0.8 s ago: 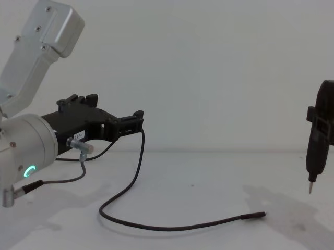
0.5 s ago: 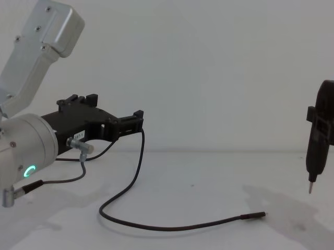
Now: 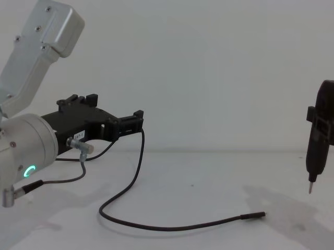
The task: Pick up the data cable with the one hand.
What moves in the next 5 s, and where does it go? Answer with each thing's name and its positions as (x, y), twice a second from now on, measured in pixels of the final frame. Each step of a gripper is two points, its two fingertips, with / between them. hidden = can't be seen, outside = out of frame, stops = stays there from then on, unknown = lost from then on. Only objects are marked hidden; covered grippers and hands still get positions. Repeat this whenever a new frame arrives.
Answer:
left gripper: (140, 114)/(94, 98) (140, 114)/(94, 98) (151, 121)/(108, 99) (162, 129)/(122, 99) (175, 159)/(147, 118) (179, 186)/(156, 144) (189, 206)/(167, 165) (198, 218)/(175, 178) (202, 227)/(179, 186) (204, 230)/(182, 193) (201, 225)/(187, 201)

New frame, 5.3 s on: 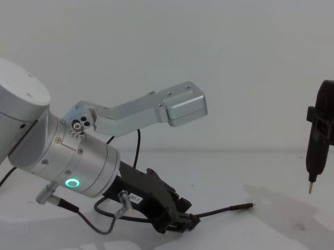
black data cable: (128, 178) (127, 176) (127, 172) (128, 163) (129, 159) stops
black voltage tester pen: (320, 132) (318, 127) (315, 119) (306, 106) (298, 96) (292, 85) (285, 89) (284, 90) (281, 91) (279, 92) (278, 93)
left gripper: (197, 220)/(189, 207) (194, 213)/(189, 204) (192, 203)/(189, 197) (190, 183)/(188, 177) (190, 174)/(188, 168) (190, 170)/(188, 164) stops
right gripper: (317, 120)/(310, 114) (315, 115)/(308, 108) (311, 107)/(304, 101) (303, 91)/(295, 86) (296, 79)/(288, 75) (291, 68)/(282, 64) (284, 71)/(276, 67) (282, 72)/(274, 68) (280, 74)/(271, 70) (277, 75)/(269, 71) (276, 76)/(268, 71)

